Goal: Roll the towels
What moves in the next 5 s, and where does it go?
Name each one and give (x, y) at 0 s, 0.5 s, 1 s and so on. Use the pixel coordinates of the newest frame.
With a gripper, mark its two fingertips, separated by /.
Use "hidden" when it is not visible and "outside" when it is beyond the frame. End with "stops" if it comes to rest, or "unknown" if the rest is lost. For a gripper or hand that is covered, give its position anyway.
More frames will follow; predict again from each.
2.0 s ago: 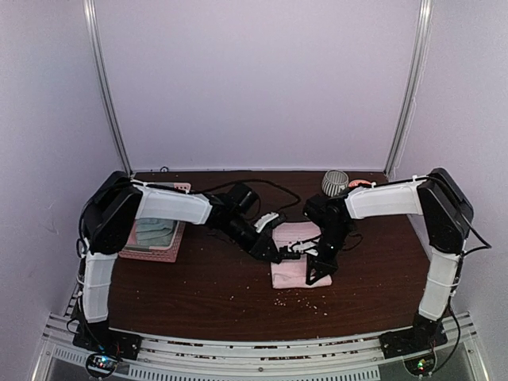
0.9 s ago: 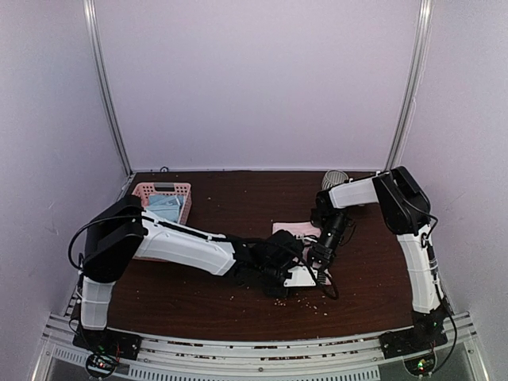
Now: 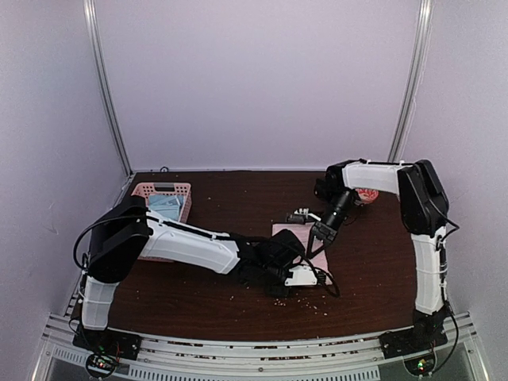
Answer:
pink towel: (300, 256) (310, 256) (305, 253) (304, 253) (303, 253) (304, 258) (306, 265) stops
robot's left gripper: (295, 281)/(295, 285) (305, 280)/(306, 283) (300, 276)/(301, 276) (300, 276)/(300, 277) (299, 276)/(300, 277) (286, 271)/(290, 275) (251, 223)/(260, 231) (292, 245)/(295, 264) (300, 271)/(299, 287) (300, 275)/(299, 287) (300, 282)/(299, 287)
robot's right gripper: (310, 257)/(311, 256) (343, 180)/(343, 176) (328, 250)/(325, 242) (317, 272)/(316, 261) (315, 279)/(314, 271) (310, 278)/(310, 276) (314, 287)/(314, 286) (313, 279)/(314, 279) (313, 279)/(314, 279) (313, 279)/(313, 279) (317, 247)/(318, 245)

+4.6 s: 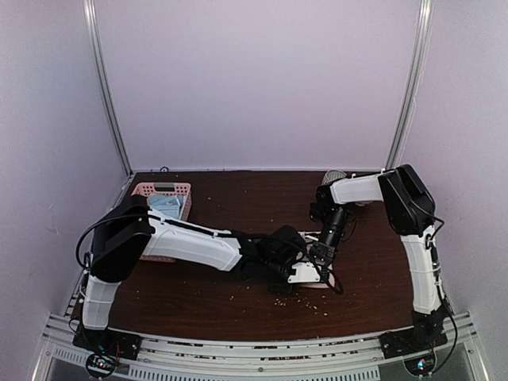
pink towel: (306, 261) (304, 266) (302, 271) (301, 271) (300, 269) (299, 269) stops
robot's left gripper: (300, 277)/(299, 285) (299, 285)/(299, 289) (298, 294)/(298, 298) (298, 288)/(299, 290) (296, 284)/(297, 285) (295, 284)/(297, 284) (295, 283)/(297, 284) (265, 234)/(273, 239) (268, 217)/(276, 235) (292, 274)/(289, 294) (289, 270)/(286, 287)
robot's right gripper: (313, 279)/(314, 278) (320, 244)/(322, 242) (304, 257)/(306, 255) (324, 190)/(326, 187) (335, 249)/(331, 234) (317, 283)/(314, 265) (309, 286)/(308, 279) (305, 289)/(304, 286) (303, 281)/(303, 280) stops

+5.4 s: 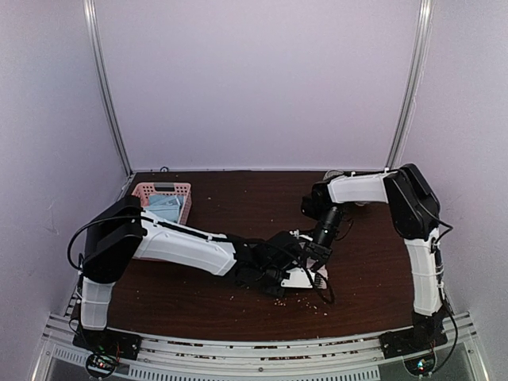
pink towel: (298, 266) (298, 266) (299, 266) (306, 266) (308, 265) (306, 264) (305, 264) (300, 265) stops
robot's left gripper: (291, 275)/(289, 283) (291, 276)/(290, 284) (291, 279)/(291, 286) (303, 277)/(304, 282) (301, 277)/(302, 279) (300, 277)/(302, 279) (299, 276)/(302, 279) (264, 248)/(275, 258) (238, 217)/(255, 234) (299, 255)/(302, 275) (296, 266)/(296, 282)
robot's right gripper: (306, 278)/(306, 275) (318, 256)/(320, 253) (308, 257)/(309, 255) (336, 175)/(338, 171) (327, 256)/(323, 243) (323, 276)/(320, 260) (318, 276)/(316, 268) (312, 276)/(311, 273) stops

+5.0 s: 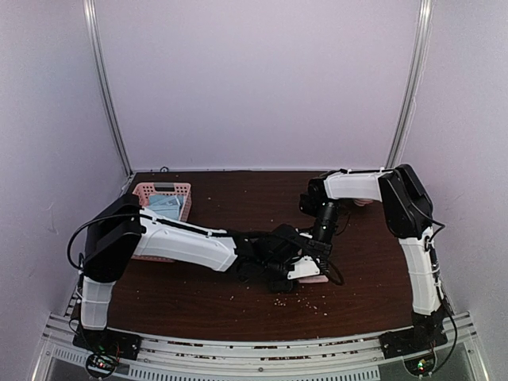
pink towel: (298, 266) (298, 266) (298, 266) (302, 273) (307, 283) (308, 285) (307, 284) (306, 284) (302, 274) (298, 267) (298, 267)
robot's left gripper: (296, 266)/(297, 282) (296, 267)/(296, 281) (296, 272)/(296, 279) (296, 281)/(296, 287) (305, 292)/(305, 297) (304, 288)/(305, 290) (303, 288)/(304, 290) (302, 287)/(304, 289) (279, 269)/(284, 277) (247, 217)/(262, 245) (299, 255)/(298, 285)
robot's right gripper: (310, 275)/(310, 274) (310, 275)/(310, 274) (307, 250)/(307, 247) (303, 264)/(304, 261) (316, 196)/(318, 192) (338, 244)/(333, 230) (325, 283)/(321, 265) (320, 294)/(317, 278) (309, 281)/(308, 274) (310, 270)/(309, 266) (309, 269)/(309, 266)

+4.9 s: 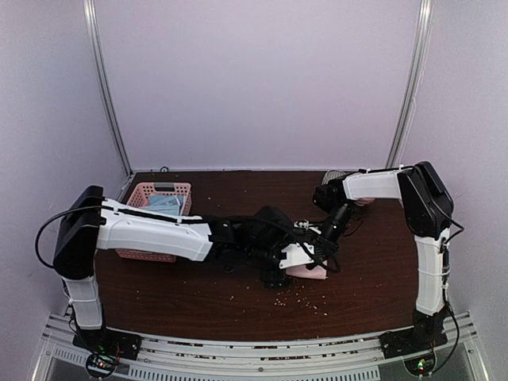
pink towel: (298, 267) (298, 267) (298, 268) (300, 270) (302, 281) (304, 280) (304, 277) (301, 276) (299, 275) (296, 275) (270, 267)
robot's left gripper: (295, 250)/(295, 281) (298, 259)/(293, 288) (300, 255)/(295, 282) (300, 264)/(296, 280) (303, 275)/(300, 288) (303, 278)/(303, 289) (302, 278)/(304, 286) (299, 277)/(301, 282) (298, 277)/(299, 281) (296, 278)/(297, 279) (270, 266)/(271, 270)
robot's right gripper: (309, 269)/(309, 266) (309, 269)/(309, 268) (309, 272)/(309, 271) (310, 274)/(310, 273) (321, 242)/(323, 231) (354, 174)/(357, 155) (346, 270)/(340, 254) (331, 288)/(328, 268) (318, 285)/(315, 263) (315, 285)/(312, 261) (323, 274)/(321, 239)

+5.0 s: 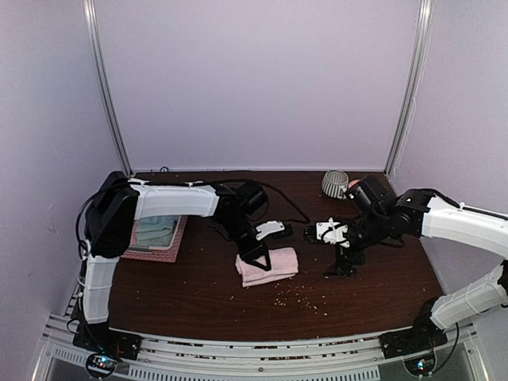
pink towel: (268, 266) (214, 217) (162, 202) (147, 229) (161, 238) (180, 237) (189, 236) (193, 239) (194, 242) stops
pink plastic basket: (152, 223) (152, 223) (152, 223) (153, 223) (158, 225) (167, 228) (172, 230) (175, 232) stops
light blue towel: (160, 216) (160, 216) (160, 216) (160, 216) (161, 216) (166, 216) (169, 218) (171, 221) stops
pale green towel: (156, 234) (156, 234) (156, 234) (156, 234) hidden hidden hidden hidden (185, 233) stops
robot's left gripper: (267, 264)/(268, 268) (211, 215)/(213, 220) (157, 195)/(159, 200) (144, 224)/(144, 230) (158, 234)/(158, 240) (180, 228)/(180, 233) (187, 239)/(189, 243) (191, 238)/(196, 247) (185, 225)/(198, 247) (180, 223)/(197, 242) (168, 226)/(190, 243)
robot's right gripper: (323, 274)/(322, 239) (316, 279)/(316, 249) (316, 284)/(315, 255) (319, 291)/(315, 262) (321, 294)/(316, 266) (322, 298)/(318, 271) (323, 302)/(319, 276) stops

